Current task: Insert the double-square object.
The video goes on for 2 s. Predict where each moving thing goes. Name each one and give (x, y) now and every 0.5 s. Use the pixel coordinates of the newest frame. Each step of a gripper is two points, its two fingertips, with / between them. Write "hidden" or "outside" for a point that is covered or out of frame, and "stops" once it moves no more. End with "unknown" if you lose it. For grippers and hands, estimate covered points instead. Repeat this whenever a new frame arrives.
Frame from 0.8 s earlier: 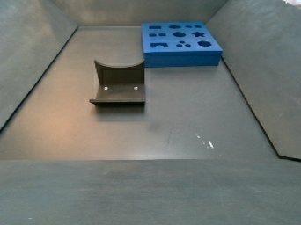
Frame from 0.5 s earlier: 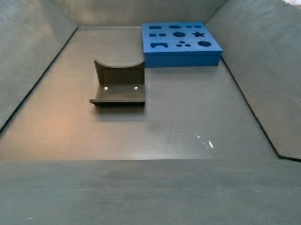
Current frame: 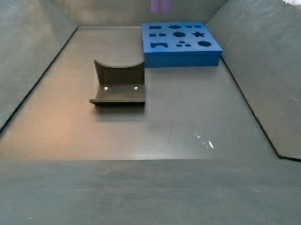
purple double-square peg: (161, 2) (160, 12) (161, 15) (161, 18) (162, 21)
robot gripper: outside (150, 8)/(172, 8) (151, 12)/(172, 12) (152, 17)/(172, 17) (152, 21)/(172, 21)

